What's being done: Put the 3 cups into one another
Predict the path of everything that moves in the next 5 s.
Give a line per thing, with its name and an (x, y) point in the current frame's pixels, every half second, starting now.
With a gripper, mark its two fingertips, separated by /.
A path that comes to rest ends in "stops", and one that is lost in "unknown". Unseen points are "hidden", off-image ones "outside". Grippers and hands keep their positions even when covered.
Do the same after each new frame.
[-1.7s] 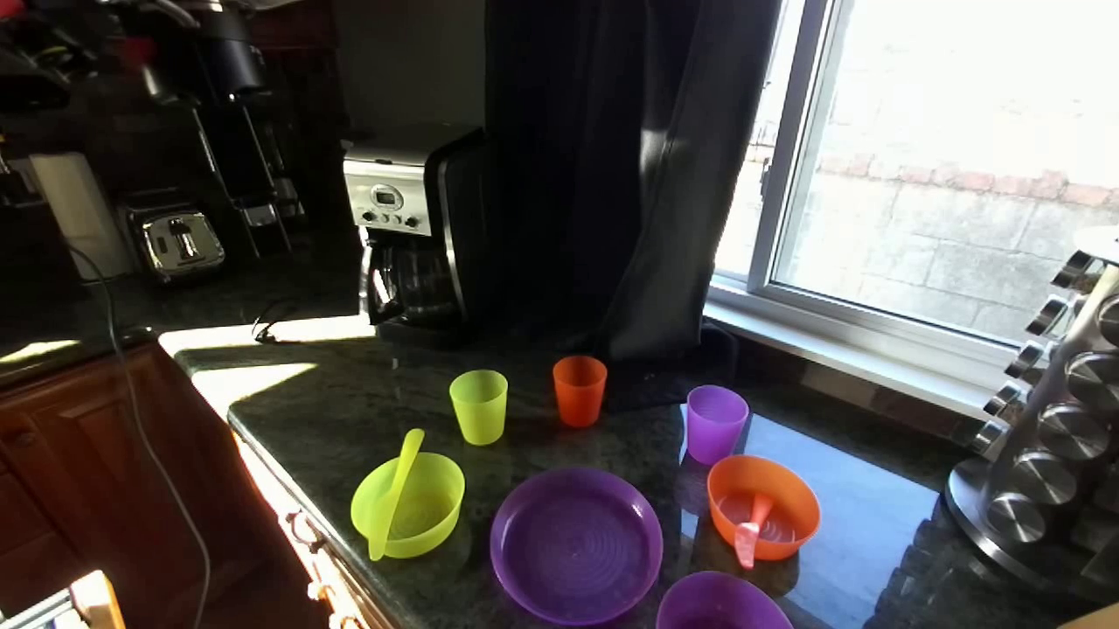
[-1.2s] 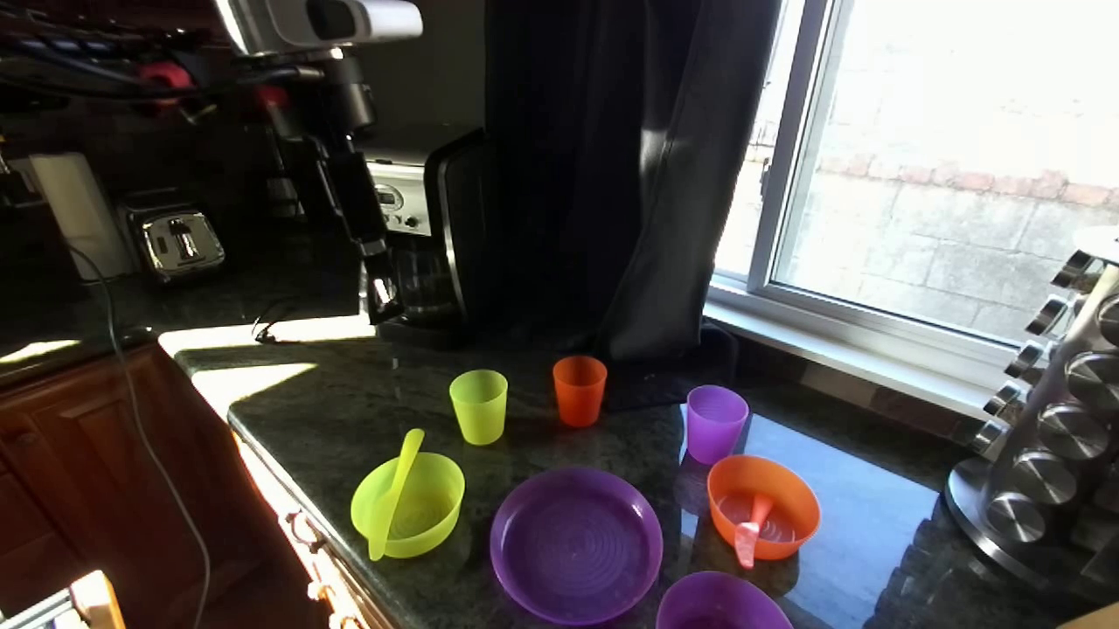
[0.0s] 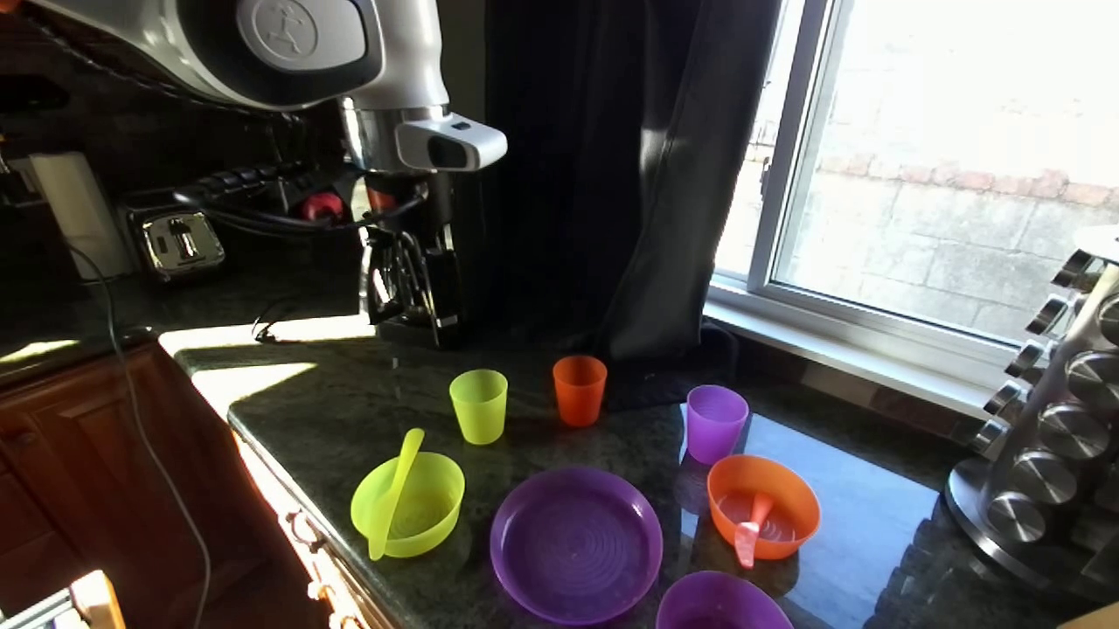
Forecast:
lime green plastic cup: (479, 407) (479, 407) (479, 407) (477, 407) (475, 407) (478, 379) (513, 320) (546, 306) (569, 328) (576, 346) (578, 370)
gripper: (449, 342)/(425, 307) (485, 378)/(456, 342) (493, 408)/(463, 370) (494, 424)/(471, 392) (489, 419)/(482, 410) (489, 393)/(488, 391) (518, 320)/(517, 319) (566, 305)/(564, 303) (584, 332)/(583, 331) (585, 350)/(584, 349) (591, 365)/(583, 348)

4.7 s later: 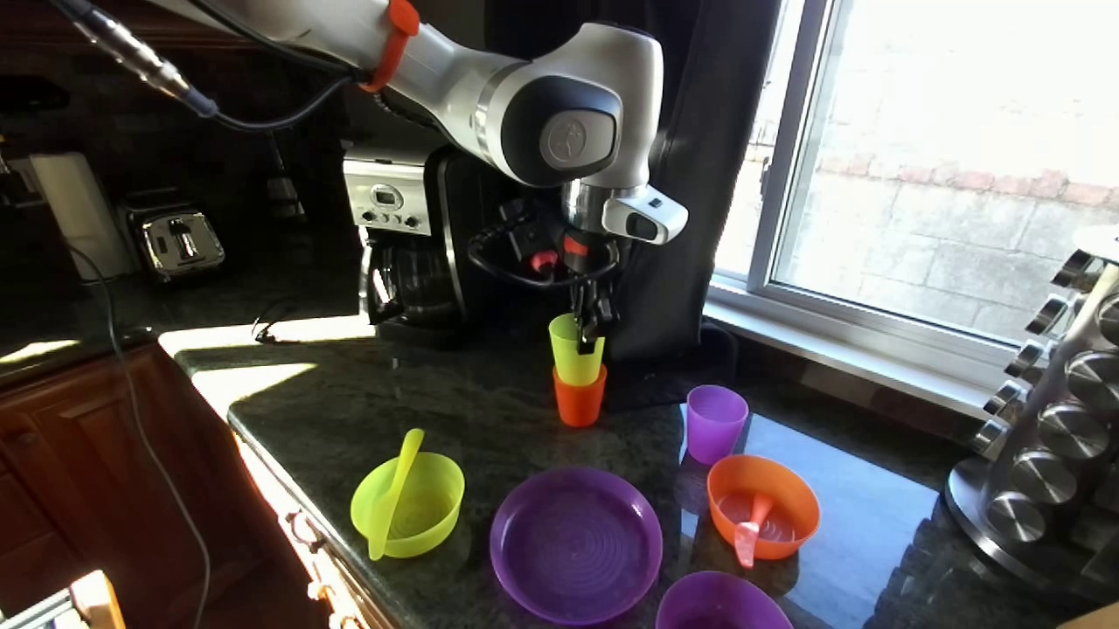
lime green plastic cup: (577, 349) (579, 381) (577, 384) (576, 384) (571, 386) (571, 389) (579, 385) (620, 345) (664, 319) (692, 329) (716, 342)
orange plastic cup: (579, 391) (579, 391) (579, 391) (578, 392) (572, 394) (571, 397) (581, 396) (622, 355) (666, 331) (694, 342) (717, 356)
gripper: (586, 354)/(585, 352) (594, 369)/(583, 345) (597, 385)/(578, 346) (591, 407)/(573, 366) (584, 418)/(571, 387) (582, 410)/(579, 403) (587, 403)/(586, 399) (622, 363)/(621, 360) (672, 337)/(671, 333) (700, 350)/(699, 346) (726, 364)/(725, 360)

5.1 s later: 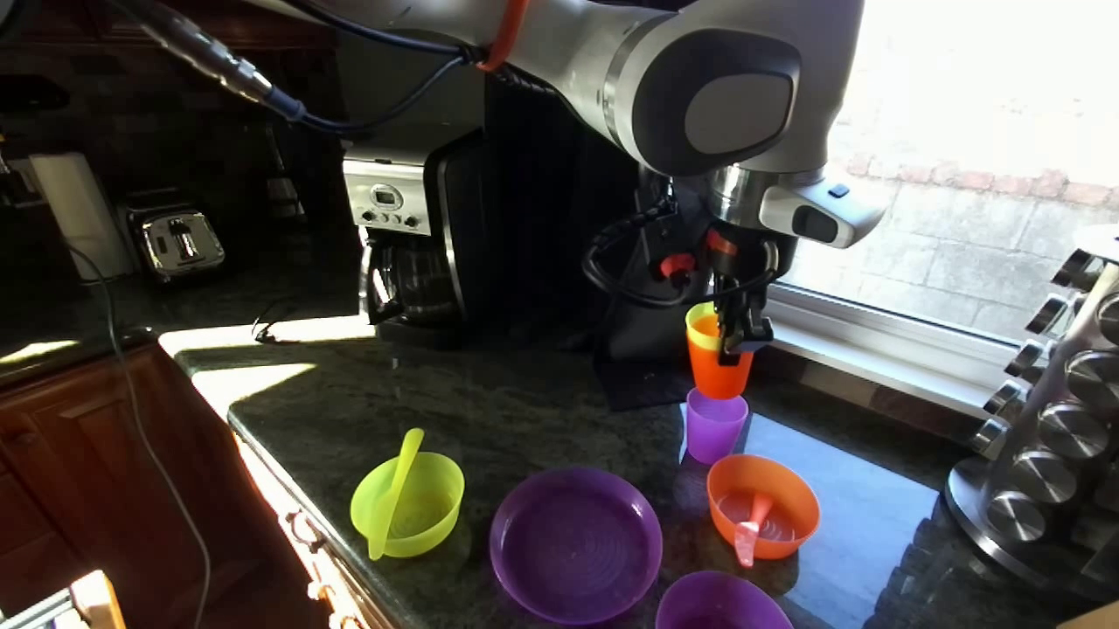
lime green plastic cup: (719, 344) (718, 351) (717, 357) (708, 369) (680, 383) (647, 379) (618, 377) (608, 383) (599, 390) stops
orange plastic cup: (720, 358) (719, 365) (718, 371) (708, 382) (678, 396) (646, 391) (616, 389) (607, 395) (599, 400) stops
purple plastic cup: (713, 425) (713, 425) (713, 425) (706, 423) (680, 417) (645, 408) (614, 401) (606, 407) (598, 413) stops
gripper: (729, 366)/(727, 362) (735, 374)/(733, 369) (735, 378)/(734, 374) (720, 394)/(719, 390) (690, 399)/(688, 396) (651, 399)/(650, 396) (628, 391)/(626, 388) (616, 398)/(614, 395) (619, 400)/(602, 374) (616, 368)/(582, 326) (598, 343)/(547, 304)

